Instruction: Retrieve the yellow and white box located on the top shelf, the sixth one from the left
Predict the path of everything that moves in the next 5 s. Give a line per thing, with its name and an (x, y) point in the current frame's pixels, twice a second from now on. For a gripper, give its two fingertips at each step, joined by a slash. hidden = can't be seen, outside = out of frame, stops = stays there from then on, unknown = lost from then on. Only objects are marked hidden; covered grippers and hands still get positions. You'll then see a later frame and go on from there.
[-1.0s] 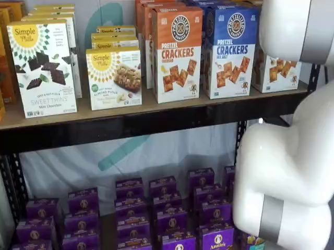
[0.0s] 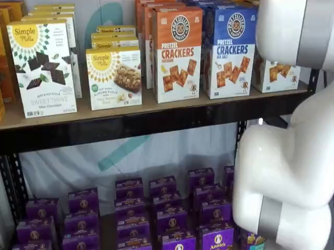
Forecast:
robot gripper: (271, 39)/(311, 36) (270, 39)/(309, 37) (273, 30)/(311, 28) (273, 30)/(310, 28) (272, 28)/(308, 26) stops

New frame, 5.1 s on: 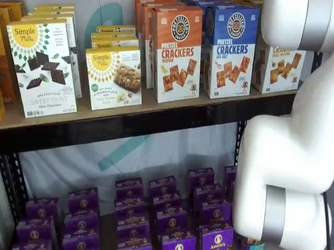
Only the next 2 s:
yellow and white pretzel cracker box: (281, 48) (284, 44) (289, 47) (284, 54) (278, 57)
robot gripper: (271, 27)/(307, 24) (274, 25)/(311, 23) (277, 28)/(316, 26) (276, 35)/(317, 33) (273, 41)/(315, 39)

